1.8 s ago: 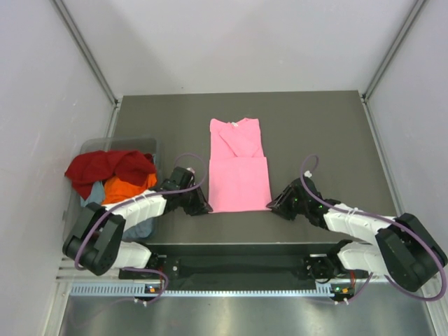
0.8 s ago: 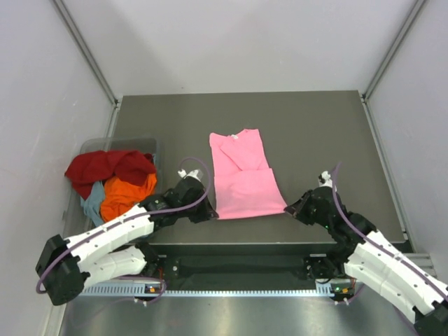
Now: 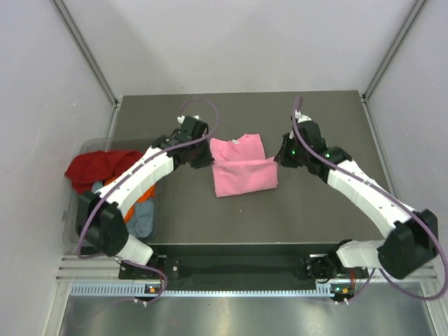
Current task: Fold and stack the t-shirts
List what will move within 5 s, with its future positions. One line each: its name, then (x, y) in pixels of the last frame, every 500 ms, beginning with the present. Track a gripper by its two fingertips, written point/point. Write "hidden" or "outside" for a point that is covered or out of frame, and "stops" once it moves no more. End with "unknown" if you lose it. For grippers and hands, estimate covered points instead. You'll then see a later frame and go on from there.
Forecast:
pink t-shirt: (242, 166) (240, 158) (238, 153) stops
robot's left gripper: (212, 164)/(212, 164) (210, 135)/(210, 135) (209, 133)/(209, 132) (204, 133)/(208, 132) (213, 138)/(218, 137) (209, 133)/(213, 132) (211, 148)/(217, 147) (213, 174)/(215, 174) (208, 174)/(210, 174) (205, 165)/(210, 164) (203, 162)/(208, 161)
robot's right gripper: (277, 158)/(277, 158) (266, 127)/(266, 127) (259, 127)/(260, 127) (260, 138)/(270, 140) (263, 154)/(268, 154) (262, 158)/(267, 159) (263, 159)/(272, 160) (266, 169)/(268, 169) (265, 167)/(271, 168) (259, 139)/(268, 140) (260, 141)/(261, 142)

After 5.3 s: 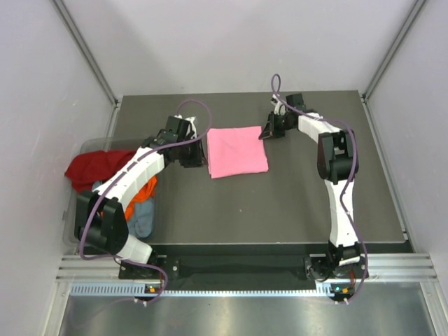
pink t-shirt: (237, 152) (257, 139) (285, 128) (306, 120) (308, 120) (308, 120) (308, 120) (309, 120) (315, 119) (324, 115) (325, 114)
robot's right gripper: (260, 138)/(260, 138) (283, 132)/(283, 132) (320, 122)/(320, 122) (336, 109)/(337, 109) (338, 112)/(345, 115) (285, 115)/(292, 116) (278, 130)/(285, 130) (281, 133)/(287, 132) (294, 134)/(299, 132) (309, 129)/(313, 129) (301, 130)/(310, 129)

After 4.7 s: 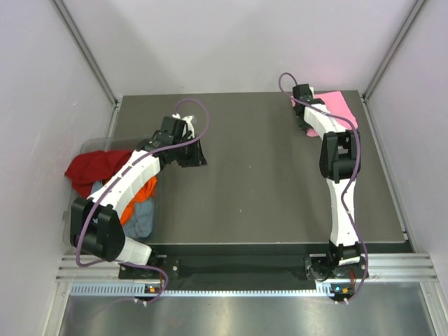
pink t-shirt: (326, 114) (324, 115) (324, 115) (325, 115) (327, 115) (332, 115) (335, 115) stops
robot's left gripper: (201, 164)/(206, 164) (201, 164)/(206, 164) (201, 164)/(206, 164) (201, 166)/(206, 165) (200, 166)/(205, 165) (200, 166)/(205, 166) (200, 166)/(205, 166) (204, 159)/(209, 158) (205, 147)/(211, 146) (187, 150)/(208, 147) (187, 153)/(207, 152)
robot's right gripper: (306, 129)/(313, 128) (293, 130)/(301, 129) (283, 118)/(283, 118) (297, 114)/(297, 114) (301, 114)/(301, 114) (310, 113)/(310, 113) (306, 112)/(306, 112) (290, 118)/(293, 119) (285, 138)/(308, 141) (295, 155)/(319, 159) (294, 155)/(317, 159)

